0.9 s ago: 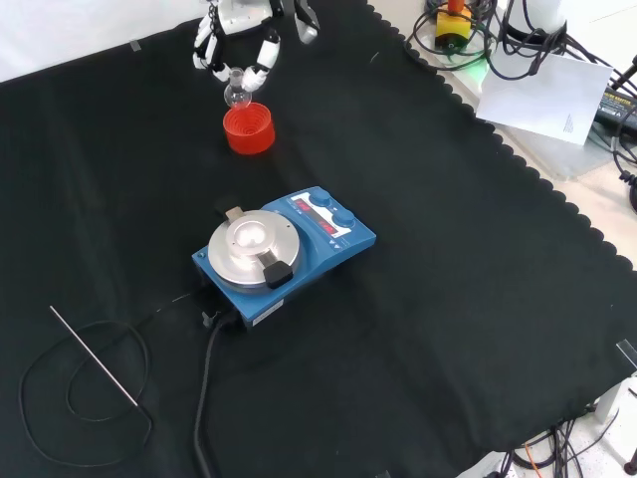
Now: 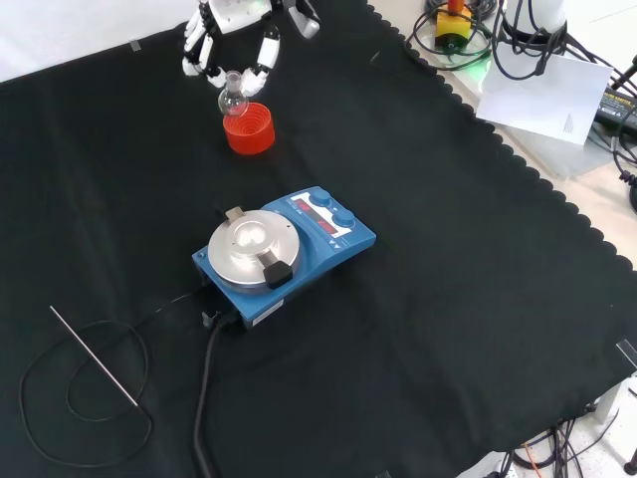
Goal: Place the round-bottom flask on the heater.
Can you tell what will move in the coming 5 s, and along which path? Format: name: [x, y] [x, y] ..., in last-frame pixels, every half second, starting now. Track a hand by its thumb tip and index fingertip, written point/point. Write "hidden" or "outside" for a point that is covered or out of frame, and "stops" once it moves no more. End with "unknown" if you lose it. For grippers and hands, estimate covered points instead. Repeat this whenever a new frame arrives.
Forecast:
glass round-bottom flask: [233, 96] [224, 126] [223, 164] [231, 193] [242, 208] [248, 220] [249, 226] stops
robot hand: [246, 89]/[221, 82] [237, 116]/[212, 113] [236, 153]/[210, 152] [244, 182]/[218, 184] [256, 196]/[230, 198] [261, 207]/[235, 211] [262, 212]/[236, 217] [257, 209]/[231, 212] [255, 205]/[224, 207] [260, 202]/[216, 206] [264, 199]/[207, 204]

